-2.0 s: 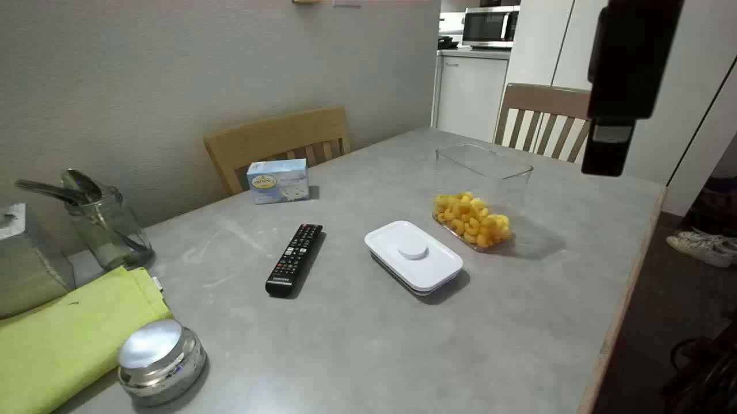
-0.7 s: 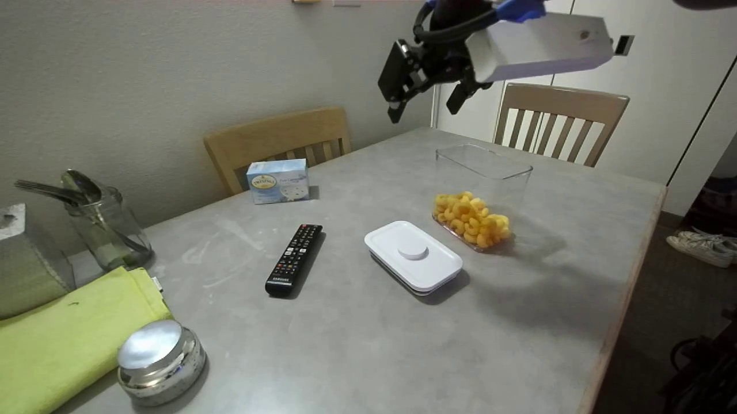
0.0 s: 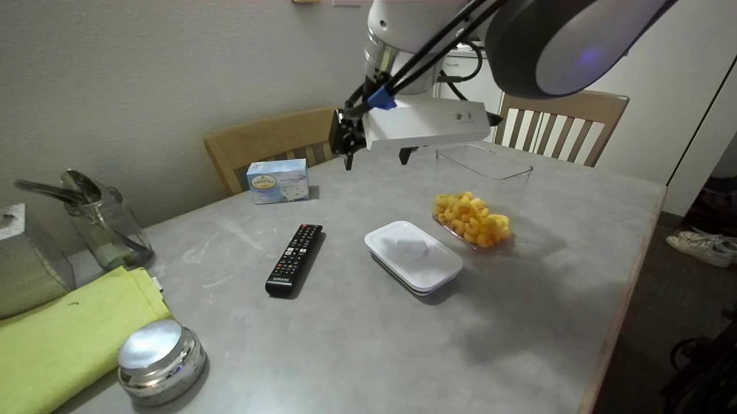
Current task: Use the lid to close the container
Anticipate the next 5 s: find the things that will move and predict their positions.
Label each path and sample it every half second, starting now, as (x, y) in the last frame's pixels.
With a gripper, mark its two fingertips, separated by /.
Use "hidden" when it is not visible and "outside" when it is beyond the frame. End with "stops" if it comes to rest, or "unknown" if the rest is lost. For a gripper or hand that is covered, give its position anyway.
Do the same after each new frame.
gripper: (398, 159)/(348, 165) (398, 188)/(347, 193) (421, 203)/(373, 207) (434, 206)/(394, 215) (434, 208)/(397, 219) (435, 216)/(400, 231) (426, 232)/(399, 258) (426, 225)/(401, 252) (422, 234)/(392, 258) (415, 242)/(396, 255) (414, 241)/(396, 254)

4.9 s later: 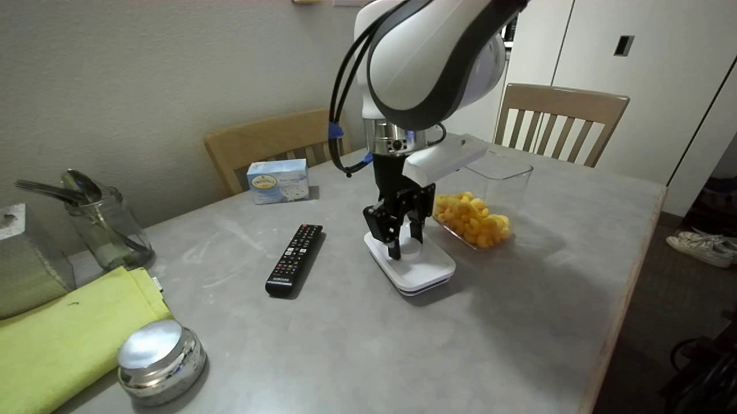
white container lid: (409, 259) (412, 246) (418, 227) (416, 207) (411, 171) (421, 148) (438, 140) (457, 132) (464, 141) (465, 148) (473, 145)
gripper: (414, 242)/(396, 255) (411, 231)/(399, 245) (420, 209)/(417, 224) (414, 195)/(411, 208) (412, 156)/(406, 168) (414, 123)/(403, 133) (429, 118)/(413, 128) (461, 118)/(444, 128) (468, 128)/(454, 136) (466, 136)/(453, 144) (474, 132)/(461, 139)

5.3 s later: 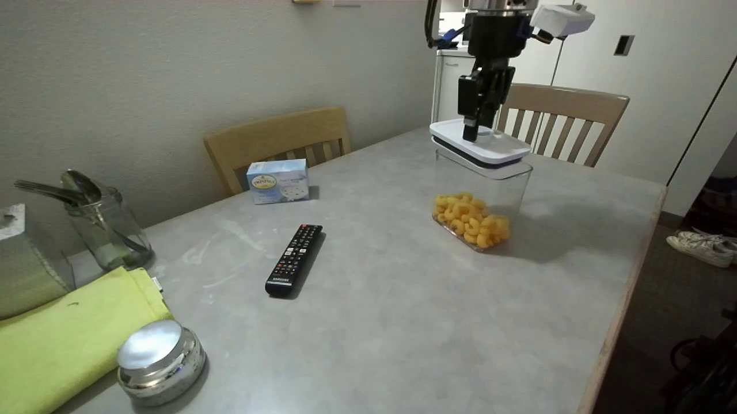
white container lid: (479, 144) (495, 150) (499, 153) (492, 151) (484, 154) (483, 155) (484, 154) (488, 153) (484, 159) (476, 161) (476, 161)
gripper: (483, 131)/(470, 138) (499, 136)/(486, 144) (501, 140)/(489, 148) (496, 138)/(483, 145) (486, 141)/(473, 149) (484, 142)/(471, 149) (487, 141)/(474, 147) (492, 140)/(478, 147) (487, 149)/(475, 155) (479, 149)/(467, 154) (482, 147)/(468, 155)

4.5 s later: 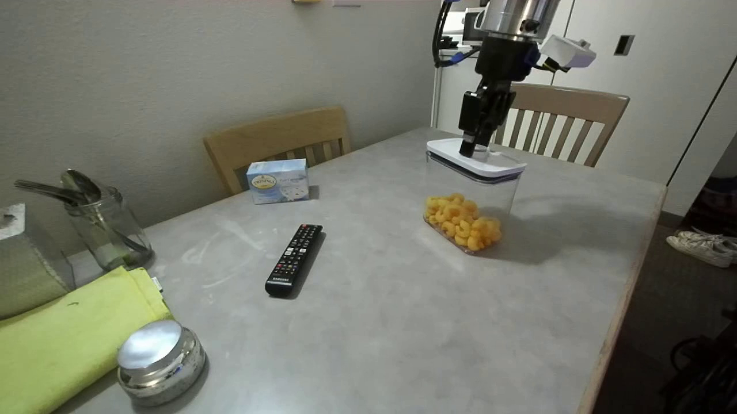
gripper: (479, 149)/(467, 154) (482, 147)/(468, 155) (487, 135)/(470, 148) (480, 137)/(472, 143) (476, 140)/(476, 140) (471, 150)/(471, 150) (466, 156)/(465, 156) (465, 160)/(465, 160) (473, 158)/(473, 158) (483, 134)/(483, 134) (484, 112)/(475, 118)

